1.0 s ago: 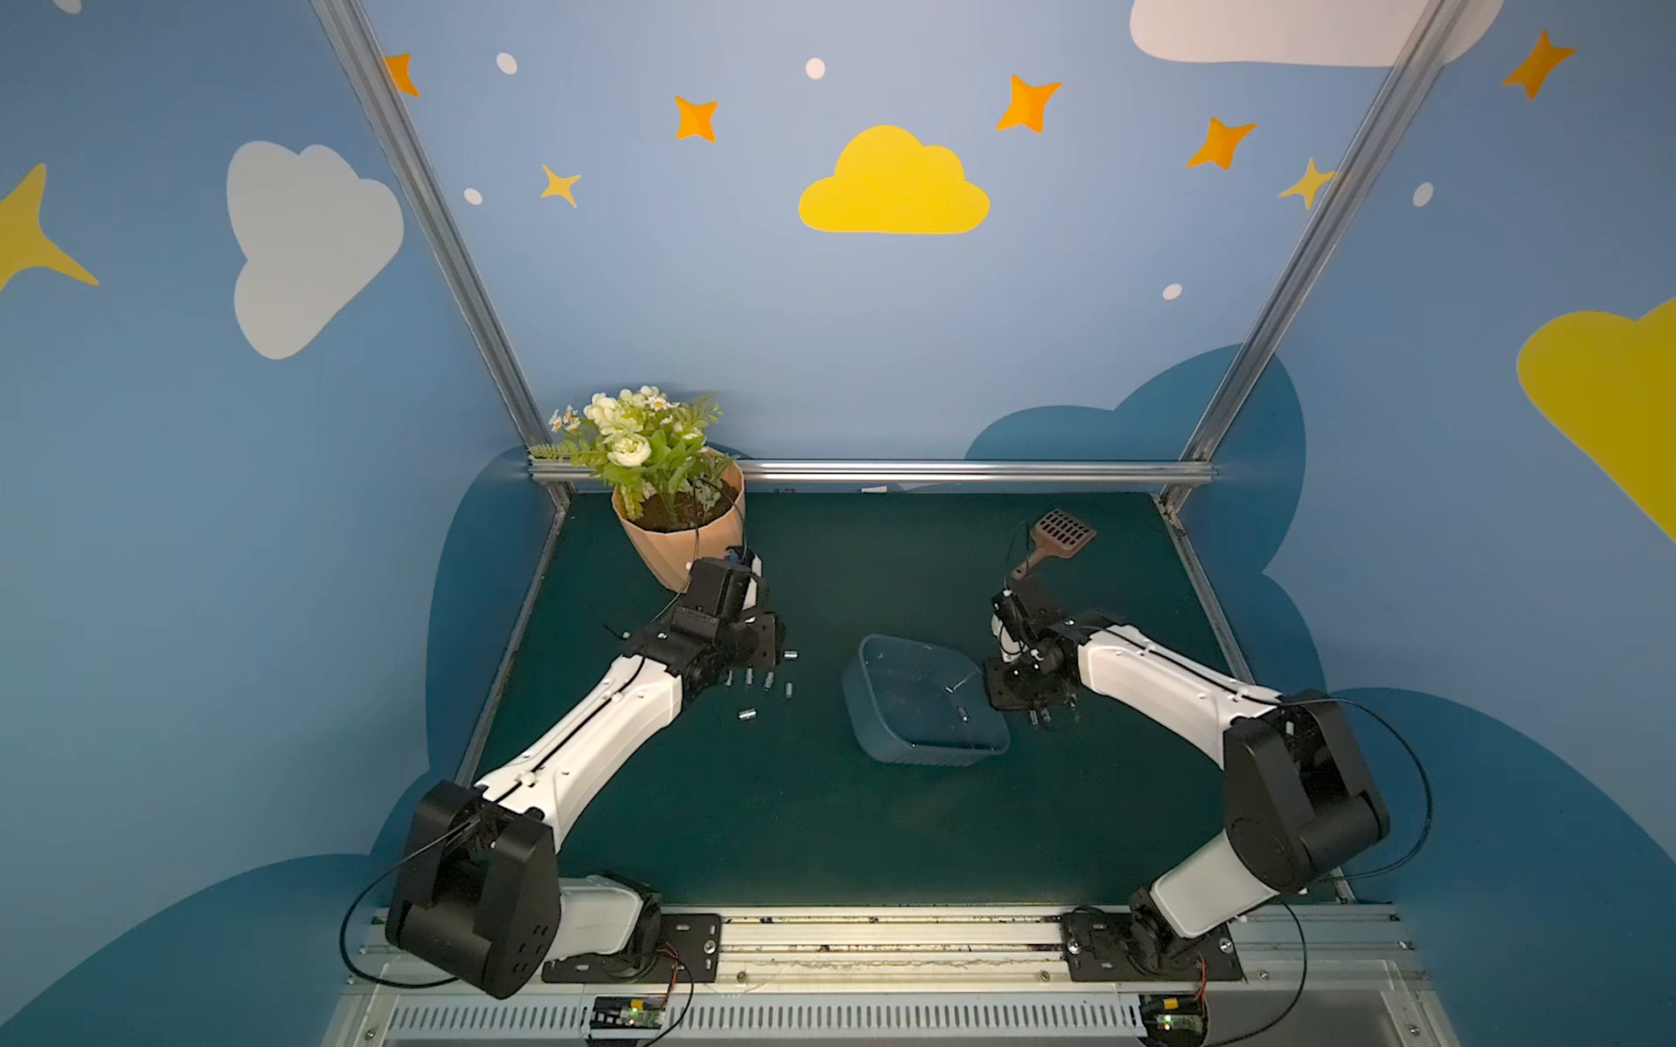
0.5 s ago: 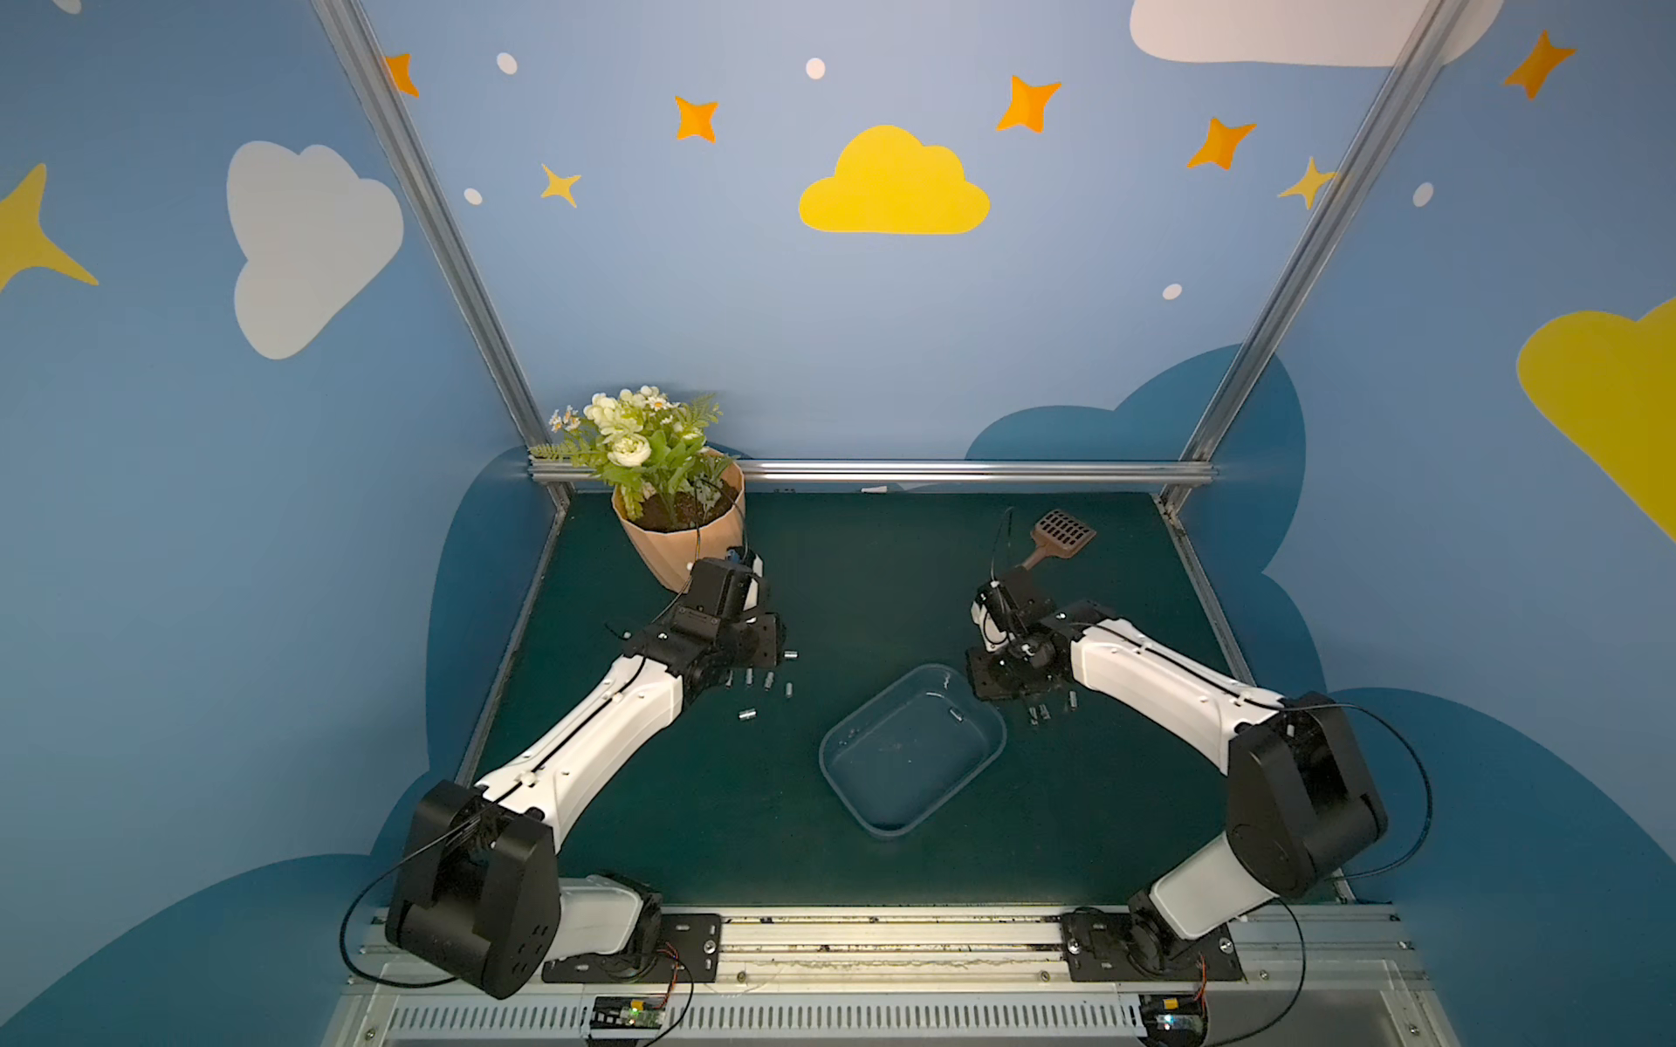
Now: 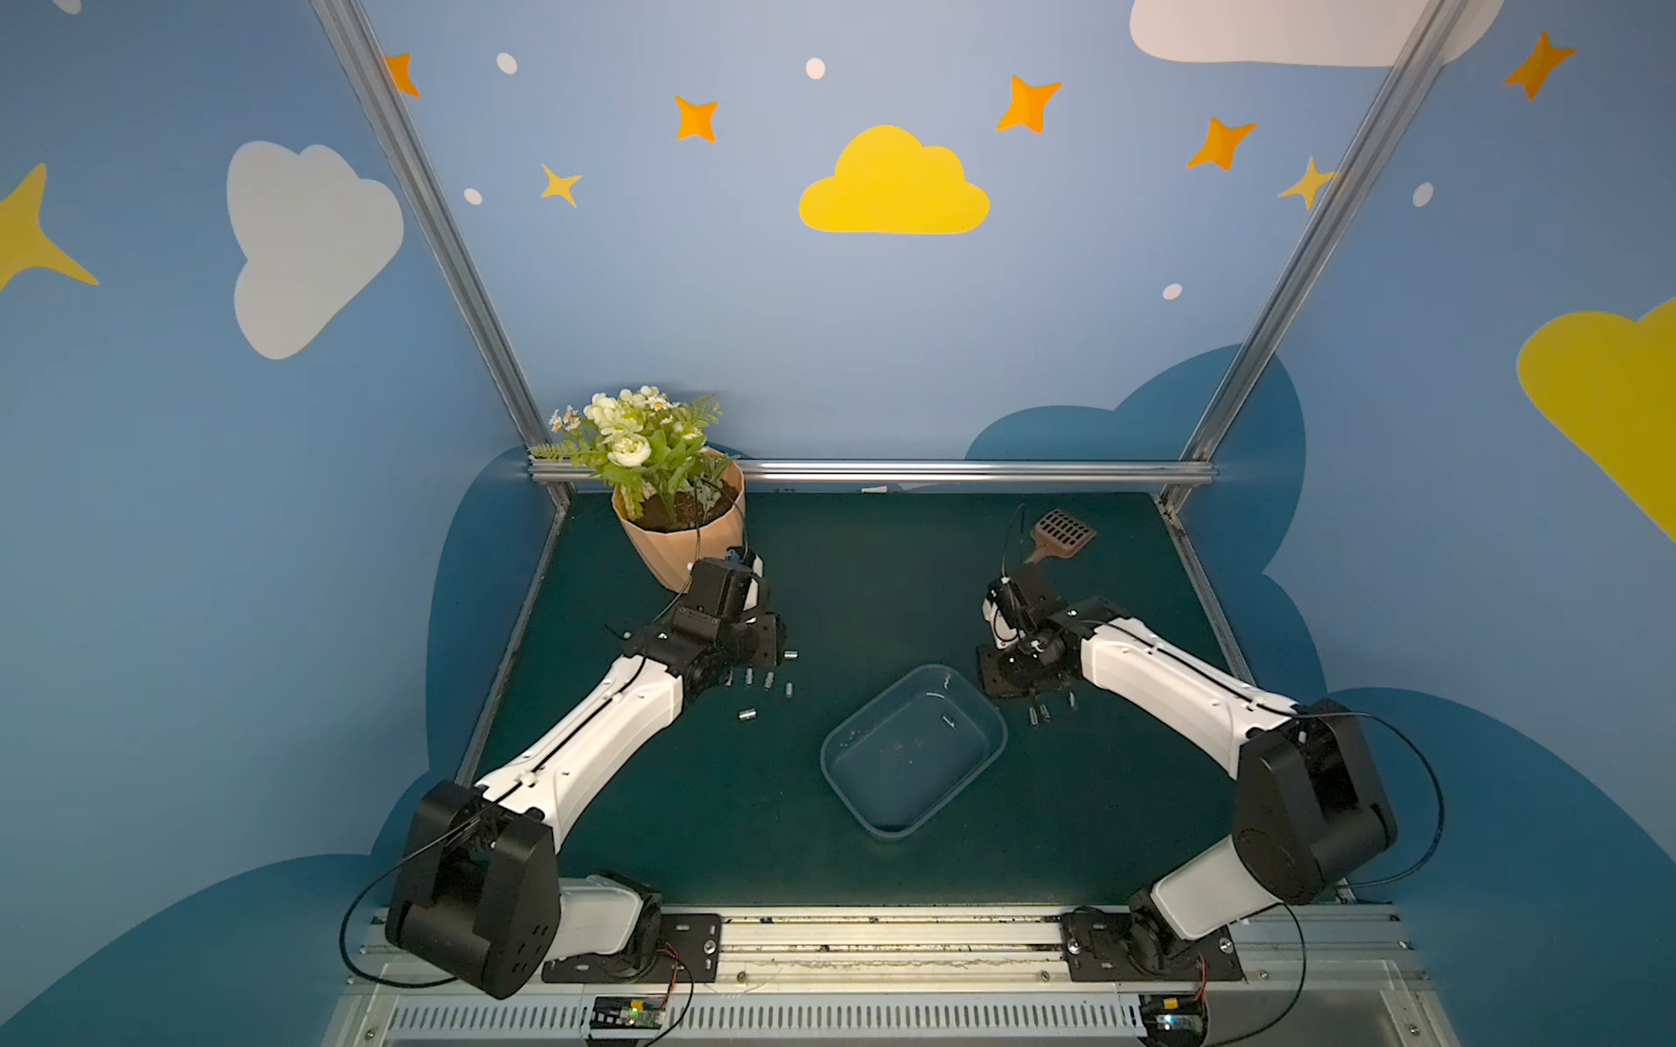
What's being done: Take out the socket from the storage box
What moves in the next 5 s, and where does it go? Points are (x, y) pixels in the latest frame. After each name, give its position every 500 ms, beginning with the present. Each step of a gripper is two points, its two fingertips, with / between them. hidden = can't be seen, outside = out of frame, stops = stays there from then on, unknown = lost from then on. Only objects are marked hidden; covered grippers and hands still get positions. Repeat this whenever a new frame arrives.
left gripper: (759, 657)/(778, 657) (759, 657)/(778, 657) (768, 666)/(787, 666) (838, 685)/(854, 692) (903, 718)/(919, 725) (930, 718)/(945, 726) (941, 717)/(955, 725) (945, 717)/(953, 723) (941, 710)/(949, 716) (892, 675)/(900, 681) (799, 699)/(807, 701)
right gripper: (998, 688)/(1006, 688) (1004, 710)/(1012, 710) (1003, 717)/(1016, 717) (1003, 701)/(1018, 701) (1041, 683)/(1056, 683) (1057, 692)/(1072, 692) stops

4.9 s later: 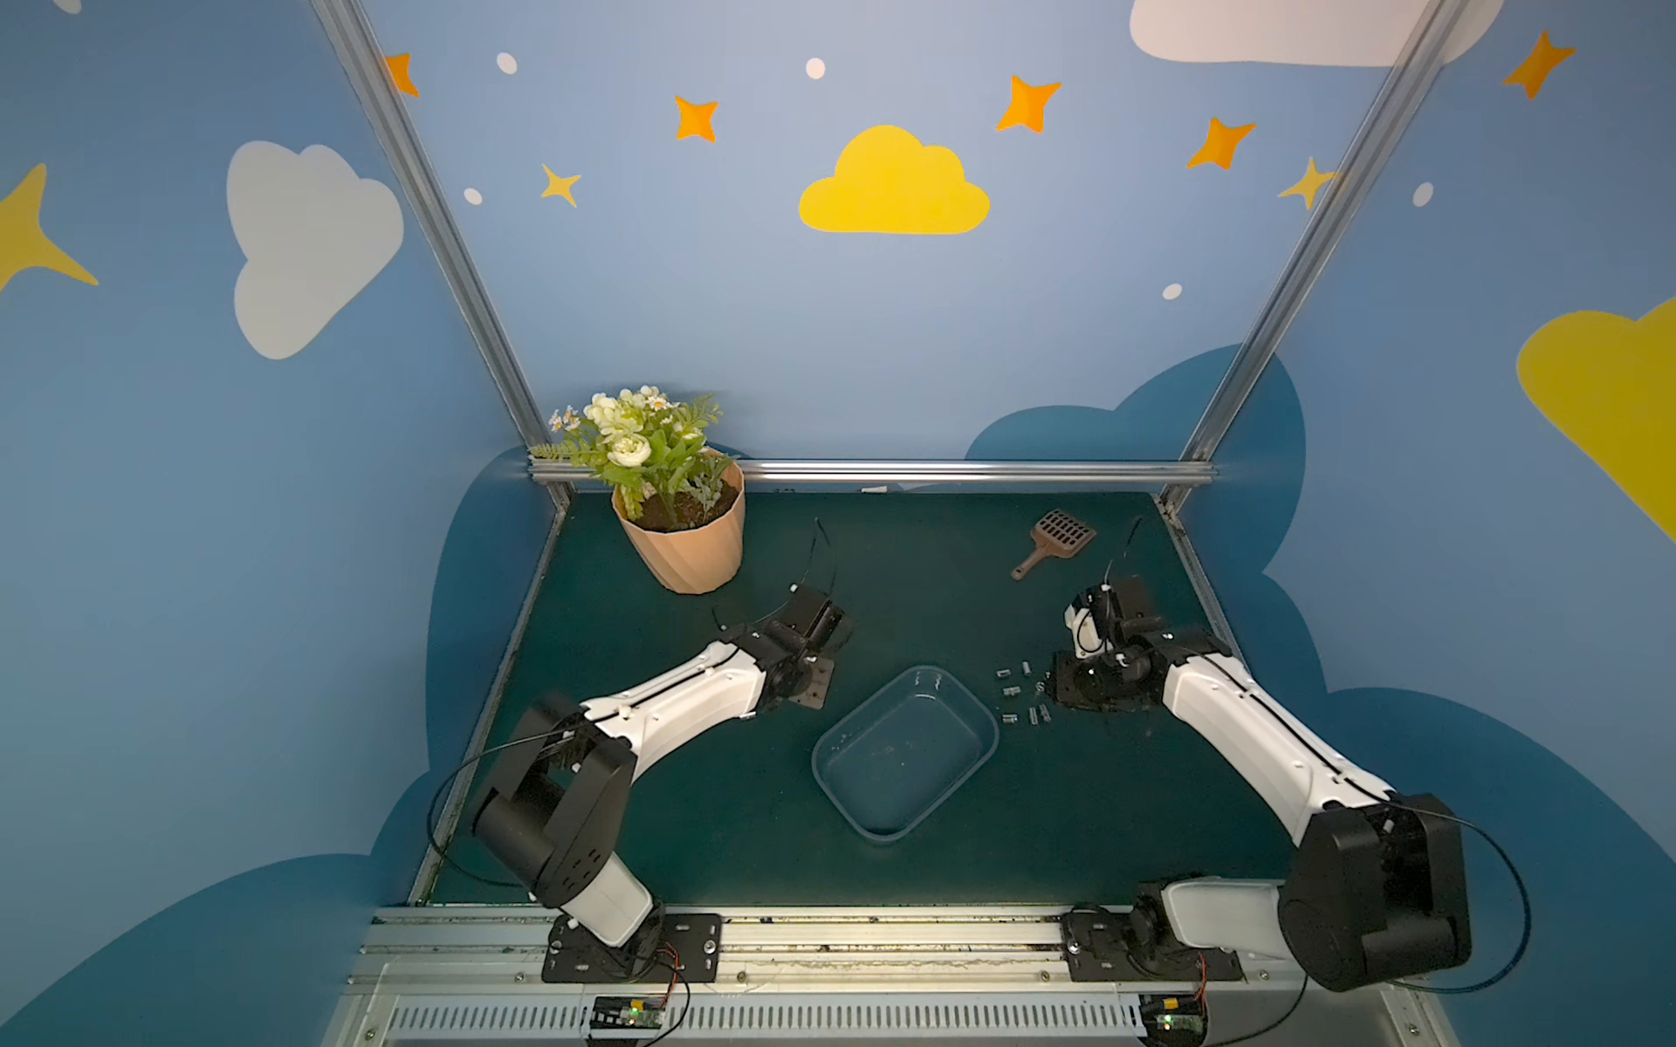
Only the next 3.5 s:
left gripper: (807, 694)/(814, 696) (778, 712)/(788, 715) (775, 712)/(791, 715) (770, 683)/(788, 686) (660, 681)/(678, 681) (680, 659)/(688, 672) (693, 650)/(695, 671) (697, 657)/(697, 678)
right gripper: (1061, 696)/(1076, 696) (1061, 696)/(1076, 696) (1061, 696)/(1076, 696) (1058, 691)/(1074, 691) (1074, 694)/(1084, 683) (1070, 682)/(1076, 667) stops

